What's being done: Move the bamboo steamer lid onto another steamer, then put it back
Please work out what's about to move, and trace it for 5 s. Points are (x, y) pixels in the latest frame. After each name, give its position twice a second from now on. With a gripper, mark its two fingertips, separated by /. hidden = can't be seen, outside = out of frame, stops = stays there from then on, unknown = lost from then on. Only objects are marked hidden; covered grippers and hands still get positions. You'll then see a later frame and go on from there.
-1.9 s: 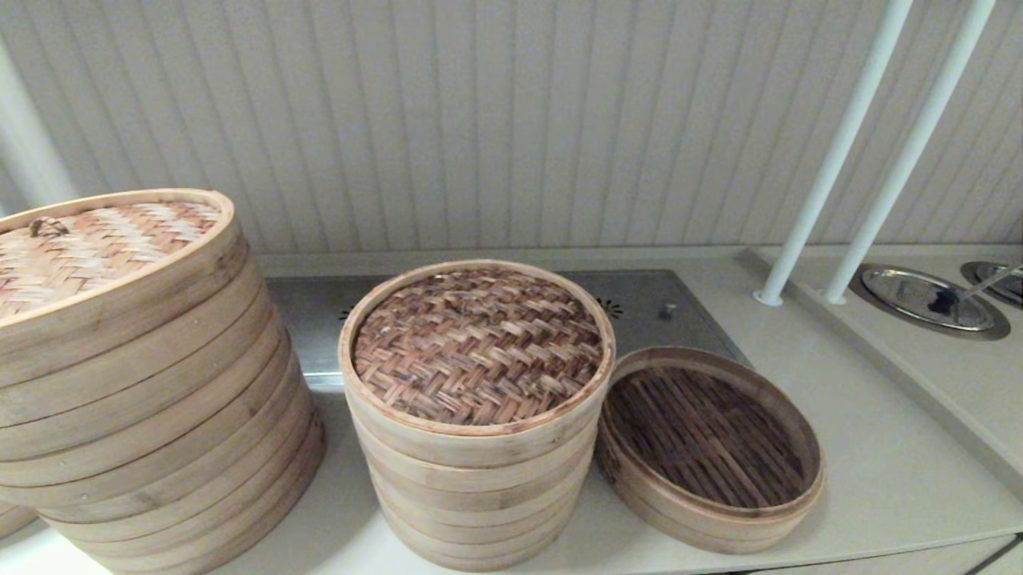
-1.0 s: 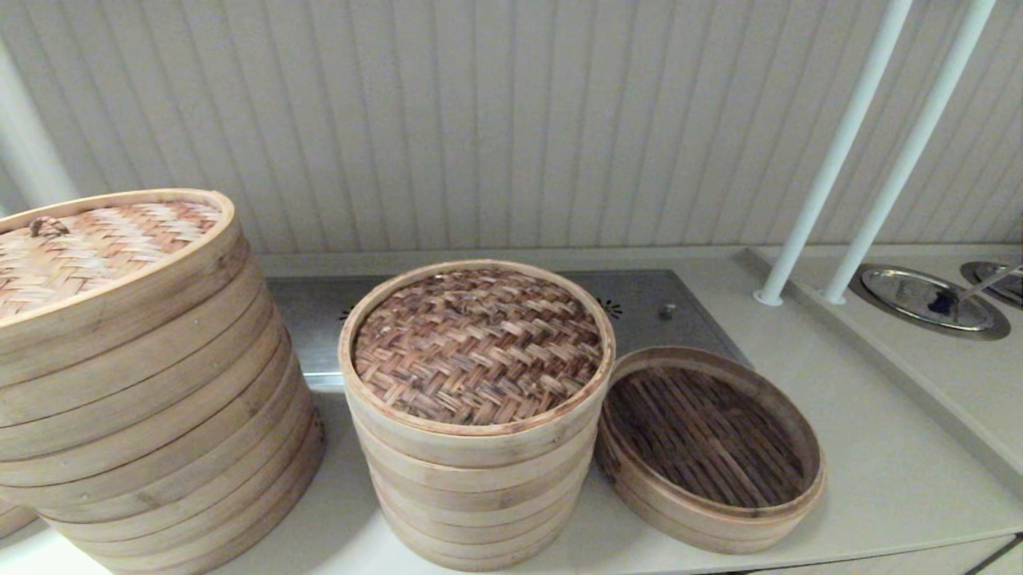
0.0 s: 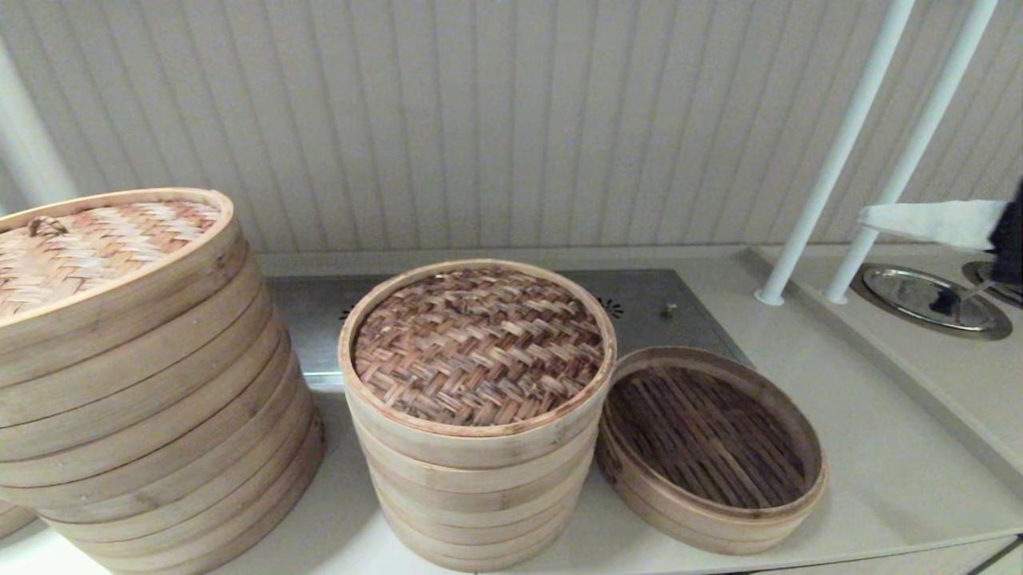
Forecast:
dark woven bamboo steamer lid: (478, 363) (478, 363) (478, 363) (478, 363) (478, 363) (478, 363) (478, 361) (478, 359) (483, 353) (509, 330) (593, 311)
robot's right gripper: (847, 218)/(849, 218) (636, 246)/(639, 245) (513, 273)/(548, 265) (444, 306)/(510, 285) (433, 316)/(507, 290) (441, 311)/(508, 287) (472, 307)/(476, 306) (471, 303)/(475, 302) (478, 286)/(482, 284) (492, 260)/(496, 258) (565, 238)/(569, 237)

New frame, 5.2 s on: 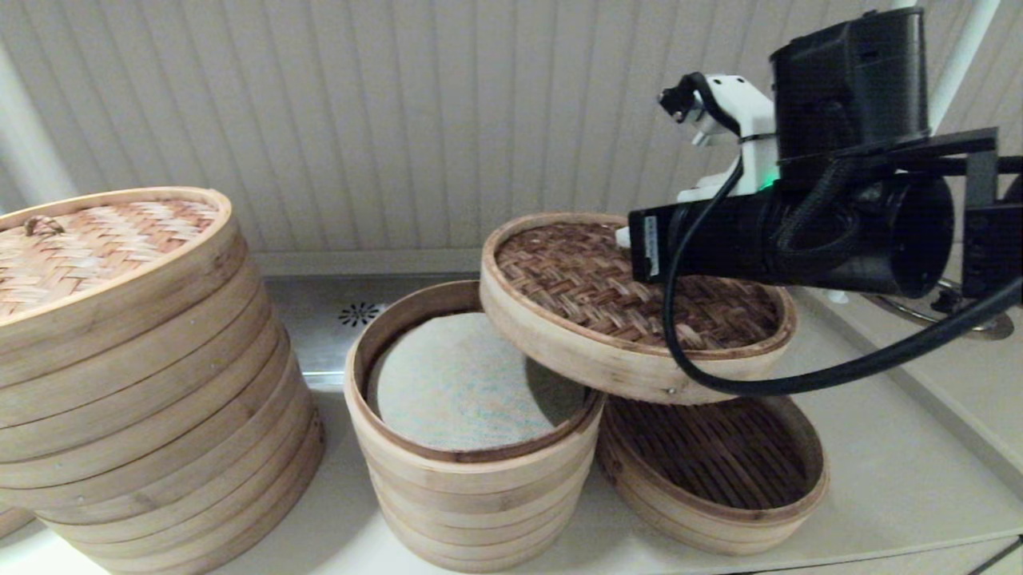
dark woven bamboo steamer lid: (636, 307) (762, 330) (795, 345) (786, 378) (751, 396) (741, 407) (732, 416) (728, 420) (727, 424) stops
robot's right gripper: (615, 235)/(619, 234) (730, 257)/(734, 257) (776, 276)/(780, 275) (763, 314)/(767, 314) (736, 336)/(740, 336) (726, 349)/(730, 349) (717, 364)/(721, 363) (713, 375)/(716, 374) (717, 381)/(720, 381) (718, 378)/(722, 378) (715, 386)/(718, 386)

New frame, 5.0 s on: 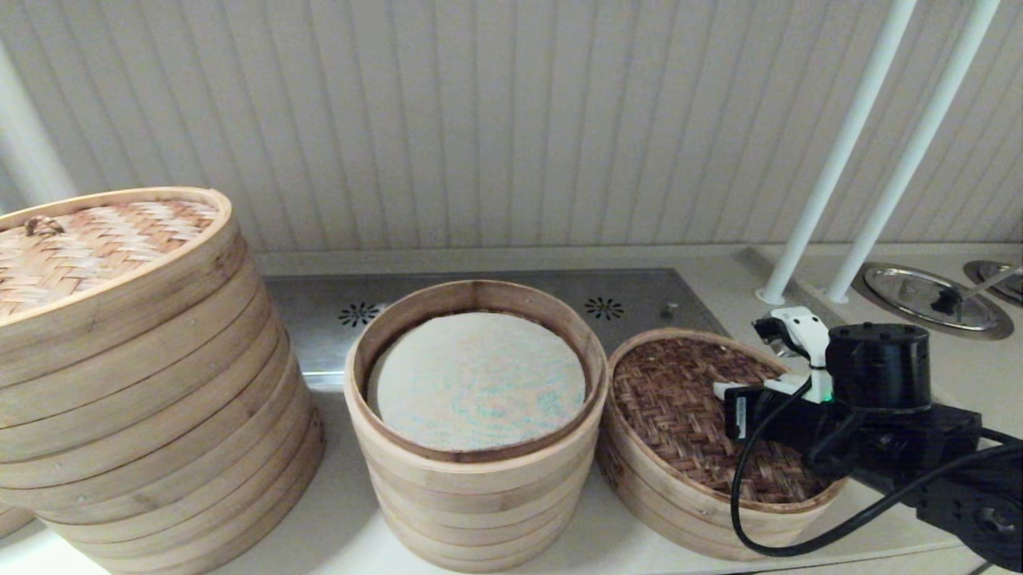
robot's right gripper: (715, 386)/(718, 386) (711, 385)/(715, 385) (694, 383)/(741, 377) (749, 348)/(810, 342) (961, 382)/(965, 382) outside outside outside outside stops

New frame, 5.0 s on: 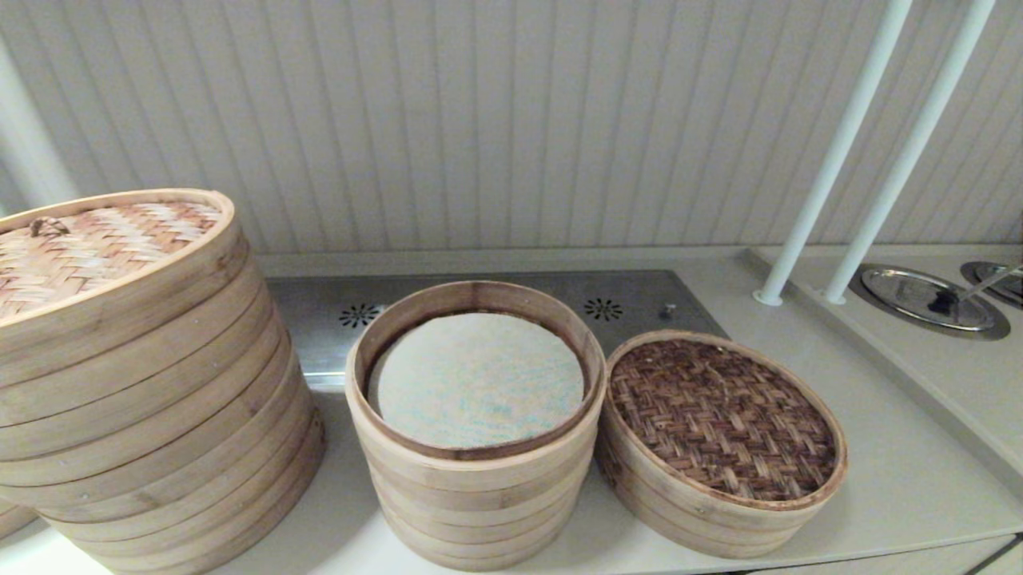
robot's right gripper: outside outside outside (993, 482)/(997, 482) (893, 446)/(897, 446) (855, 418)/(858, 417) (804, 407)/(840, 401) (747, 411)/(805, 399) (715, 401)/(780, 386) (686, 385)/(754, 369) (681, 387)/(747, 373)

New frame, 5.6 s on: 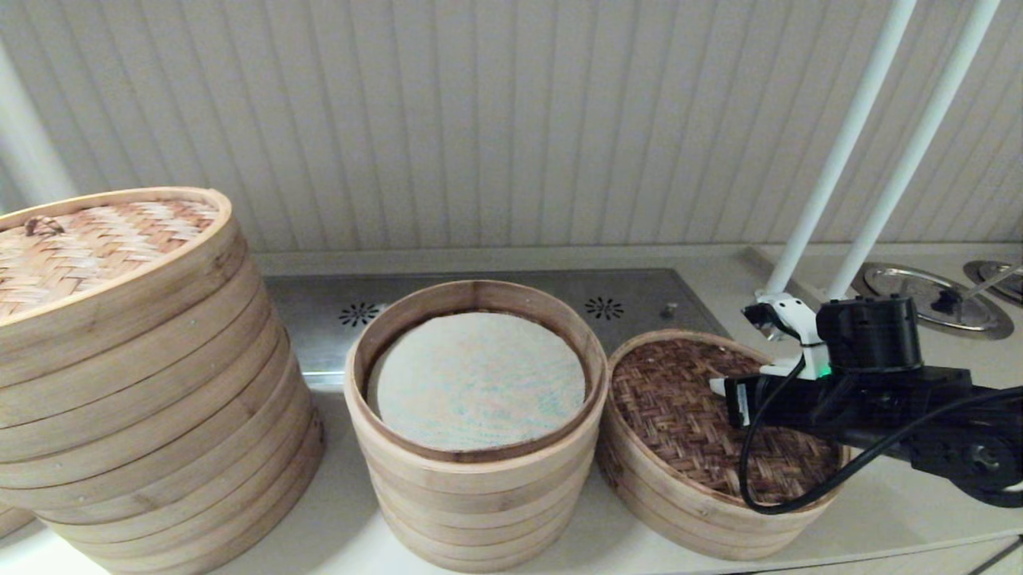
dark woven bamboo steamer lid: (726, 431) (727, 425) (741, 402) (759, 373) (777, 317) (722, 280) (620, 292) (541, 313) (483, 329) (477, 340) (471, 350)
robot's right gripper: (711, 384)/(714, 383) (711, 375)/(714, 375) (720, 350)/(723, 349) (741, 321)/(744, 321) (760, 245)/(763, 245) (700, 190)/(703, 190) (593, 205)/(597, 205) (514, 239)/(518, 238) (470, 263)/(473, 263) (456, 281)/(460, 280) (459, 292)/(462, 291)

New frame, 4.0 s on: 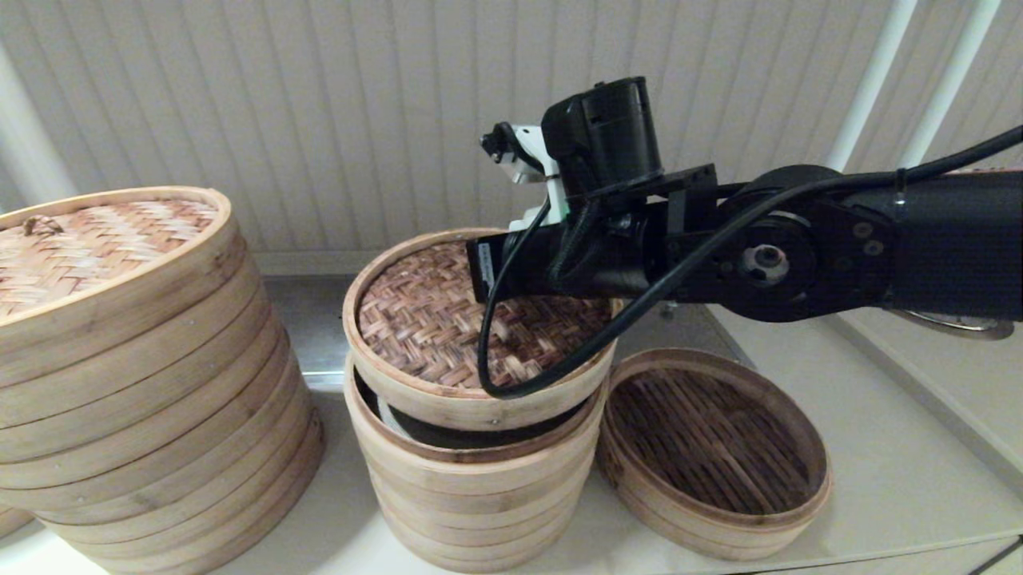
dark woven bamboo steamer lid: (483, 329) (477, 340) (471, 350) (477, 357) (476, 361) (469, 355) (473, 360) stops
robot's right gripper: (470, 263)/(473, 263) (456, 281)/(460, 280) (459, 292)/(462, 291) (468, 293)/(471, 292) (467, 298)/(471, 297) (456, 285)/(460, 284) (468, 307)/(471, 306) (477, 308)/(481, 307) (462, 306)/(500, 294) (535, 251)/(603, 234) (813, 227)/(863, 221)

